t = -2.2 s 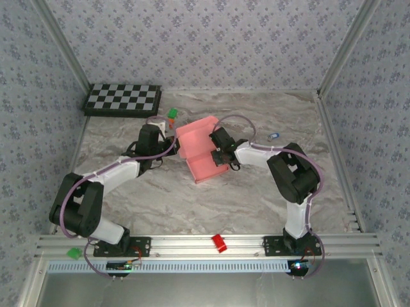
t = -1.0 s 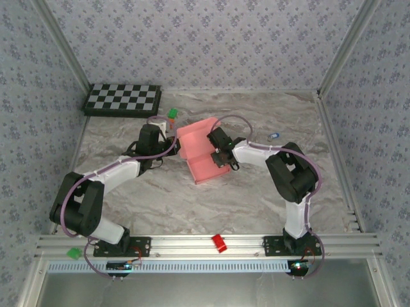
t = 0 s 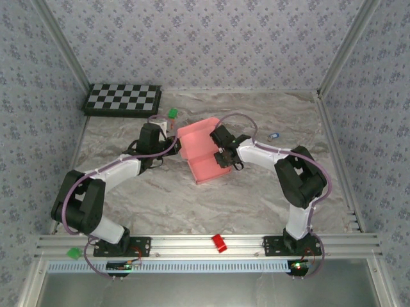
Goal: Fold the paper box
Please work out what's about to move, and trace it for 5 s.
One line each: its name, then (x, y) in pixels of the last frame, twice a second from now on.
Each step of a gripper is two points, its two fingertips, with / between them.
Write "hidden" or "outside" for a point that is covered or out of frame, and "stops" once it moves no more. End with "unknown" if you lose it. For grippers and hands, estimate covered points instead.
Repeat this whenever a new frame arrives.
robot's right gripper: (224, 161)/(230, 158) (227, 163)/(231, 162) (228, 164)/(230, 163) (228, 165)/(231, 164) (229, 165)/(231, 163) (228, 165)/(232, 163) (227, 163)/(234, 160) (231, 169)/(236, 167) (233, 169)/(235, 168) (233, 170)/(236, 169) (230, 169)/(238, 166)

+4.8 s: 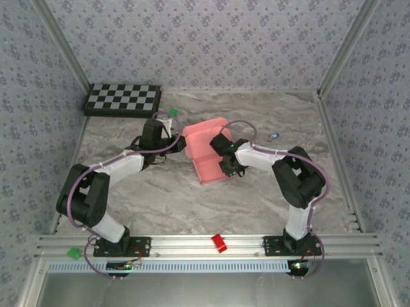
robot's left gripper: (185, 141)/(185, 141) (186, 140)/(186, 140) (186, 141)/(186, 141) (187, 141)/(187, 141) (188, 140)/(188, 140) (188, 141)/(188, 141) (189, 140)/(189, 140) (190, 139)/(190, 139) (192, 138)/(192, 138) (189, 138)/(198, 137) (174, 131)/(185, 130)
robot's right gripper: (232, 170)/(238, 168) (228, 167)/(236, 164) (228, 159)/(236, 157) (229, 157)/(234, 157) (231, 160)/(234, 159) (232, 162)/(234, 161) (232, 161)/(234, 160) (231, 161)/(234, 160) (228, 159)/(235, 158) (231, 161)/(241, 160) (241, 151)/(252, 151)

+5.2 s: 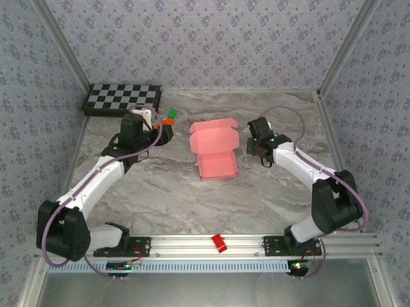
robot's left gripper: (157, 131)/(170, 129) (138, 143)/(153, 140) (137, 146)/(152, 142) (138, 146)/(153, 143) (140, 148)/(154, 144) (141, 148)/(155, 145) (144, 149)/(157, 146) (148, 149)/(160, 146) (150, 149)/(163, 145) stops
robot's right gripper: (253, 146)/(263, 147) (268, 137)/(276, 138) (267, 130)/(274, 133) (267, 134)/(273, 136) (270, 136)/(272, 137) (275, 142)/(275, 142) (276, 146)/(276, 146) (255, 149)/(256, 149) (227, 160)/(228, 160) (217, 161)/(217, 161) (213, 161)/(218, 160)

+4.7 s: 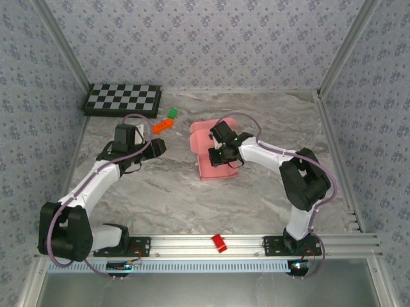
robot's left gripper: (151, 150)/(163, 146) (152, 150)/(164, 146) (165, 146)/(176, 143) (189, 142)/(196, 140) (194, 140)/(195, 140) stops
robot's right gripper: (214, 160)/(215, 160) (214, 158)/(220, 157) (234, 159)/(240, 159) (234, 156)/(241, 157) (233, 159)/(239, 160) (233, 157)/(239, 158) (234, 158)/(238, 158) stops

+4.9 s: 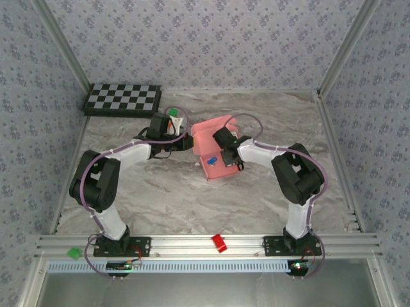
robot's left gripper: (194, 142)/(194, 142) (194, 143)/(194, 143) (196, 141)/(196, 141) (195, 140)/(199, 139) (189, 138)/(199, 137) (185, 131)/(196, 130) (190, 135)/(200, 133) (194, 136)/(201, 135) (196, 137)/(200, 136) (199, 136)/(200, 136) (198, 134)/(198, 134)
robot's right gripper: (237, 158)/(238, 157) (237, 158)/(239, 157) (237, 160)/(243, 158) (237, 164)/(246, 162) (237, 157)/(248, 156) (245, 139)/(256, 139) (241, 132)/(249, 131) (238, 133)/(246, 132) (237, 132)/(243, 131) (237, 133)/(239, 133) (237, 132)/(237, 132)

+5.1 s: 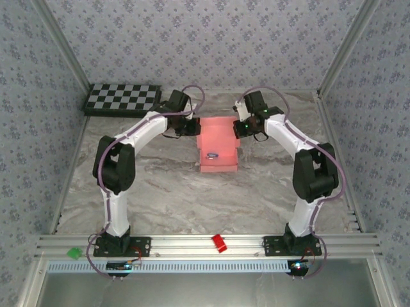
robot's left gripper: (198, 132)/(198, 132) (198, 124)/(198, 124) (199, 128)/(199, 128) (199, 128)/(200, 128) (199, 130)/(200, 130) (198, 135)/(200, 135) (199, 136)/(201, 136) (199, 141)/(201, 141) stops
robot's right gripper: (237, 132)/(237, 132) (238, 125)/(238, 125) (236, 128)/(237, 128) (236, 130)/(237, 130) (235, 131)/(237, 131) (234, 135)/(237, 135) (234, 137)/(237, 137) (232, 138)/(237, 139) stops

